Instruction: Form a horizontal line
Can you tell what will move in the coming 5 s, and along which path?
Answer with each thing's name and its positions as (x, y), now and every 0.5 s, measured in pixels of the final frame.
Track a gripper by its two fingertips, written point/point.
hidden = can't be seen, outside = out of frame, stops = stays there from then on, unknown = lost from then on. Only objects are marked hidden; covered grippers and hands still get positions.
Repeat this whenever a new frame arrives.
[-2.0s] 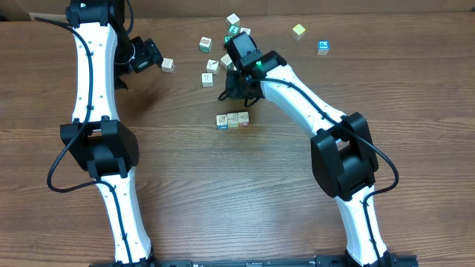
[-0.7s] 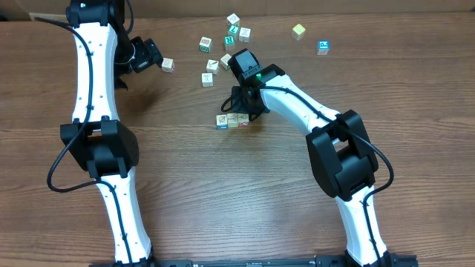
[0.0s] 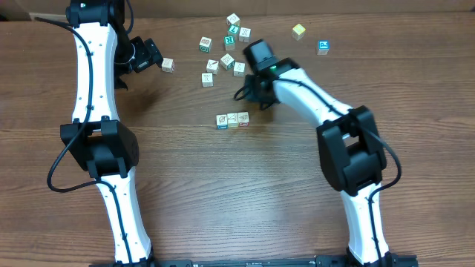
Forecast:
robot's right gripper: (256, 93)/(264, 94) (286, 82)/(316, 91) (288, 82)/(317, 90) (287, 81)/(317, 90) (287, 81)/(317, 90) (287, 82)/(317, 90) (287, 81)/(317, 90) (288, 82)/(317, 90) (284, 76)/(313, 85) (255, 59)/(270, 62) (239, 54)/(260, 55)

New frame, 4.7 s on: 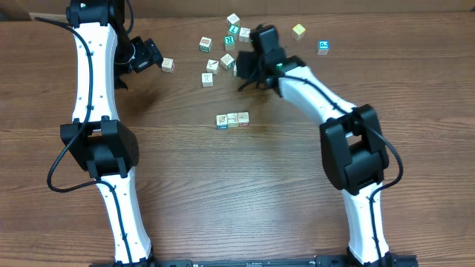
white wooden picture block: (239, 69) hidden hidden hidden hidden hidden hidden hidden hidden (266, 109) (266, 109)
robot's right gripper: (239, 62)/(260, 63) (238, 52)/(260, 53) (235, 68)/(251, 68) (244, 75)/(253, 75) (262, 101)/(272, 101) (257, 93)/(277, 92) (262, 85)/(277, 84) (266, 92)/(275, 91) (265, 106)/(273, 106) (263, 109)/(271, 108) (258, 107)/(274, 106)

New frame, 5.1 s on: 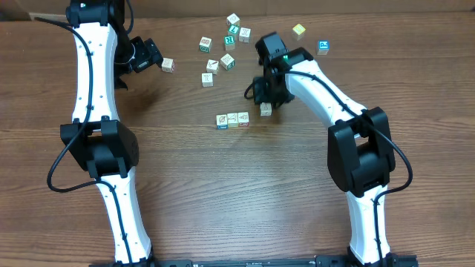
white wooden picture block: (266, 109) (266, 109) (266, 109) (263, 110) (259, 111) (258, 111) (258, 111) (258, 113) stops
robot's right gripper: (258, 97)/(274, 96) (265, 84)/(297, 85) (280, 94)/(287, 95) (274, 105)/(280, 106) (269, 109)/(275, 110) (271, 95)/(276, 96) (267, 94)/(270, 95) (264, 96)/(264, 96) (259, 102)/(259, 102) stops

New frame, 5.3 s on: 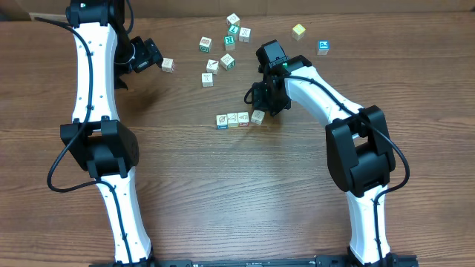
robot's right gripper: (261, 107)/(261, 107) (271, 100)/(272, 100) (273, 117)/(274, 117) (267, 113)/(268, 113) (265, 111)/(266, 111) (266, 111)/(267, 111) (263, 113)/(265, 114) (267, 111)/(269, 111) (263, 93)/(263, 93) (258, 100)/(258, 100) (256, 102)/(256, 102)

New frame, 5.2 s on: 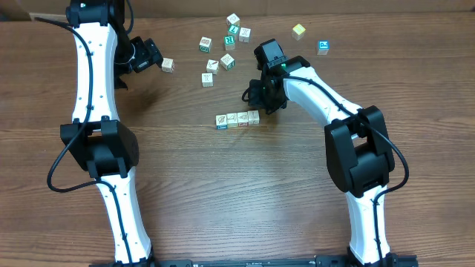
robot's right gripper: (257, 104)/(257, 104) (255, 105)/(255, 105) (255, 107)/(255, 107) (255, 108)/(255, 108) (255, 109)/(256, 109) (267, 102)/(267, 102) (268, 113)/(269, 113) (265, 113)/(265, 113) (264, 113)/(264, 113) (262, 112)/(262, 112) (270, 107)/(271, 108)

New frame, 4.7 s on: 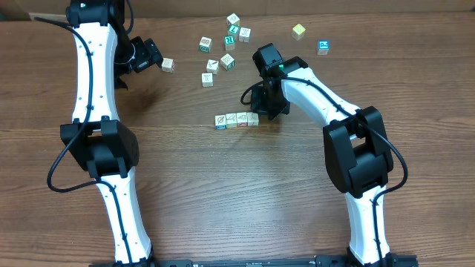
robot's left gripper: (128, 87)/(159, 68) (128, 87)/(159, 68) (128, 87)/(159, 68) (128, 87)/(159, 68) (128, 87)/(159, 68) (103, 61)/(140, 37) (102, 95)/(144, 71) (111, 112)/(153, 90) (121, 171)/(162, 150) (127, 115)/(163, 101) (129, 124)/(166, 122)
robot's right gripper: (262, 112)/(263, 112) (284, 102)/(285, 102) (286, 90)/(317, 97) (286, 85)/(316, 92) stops

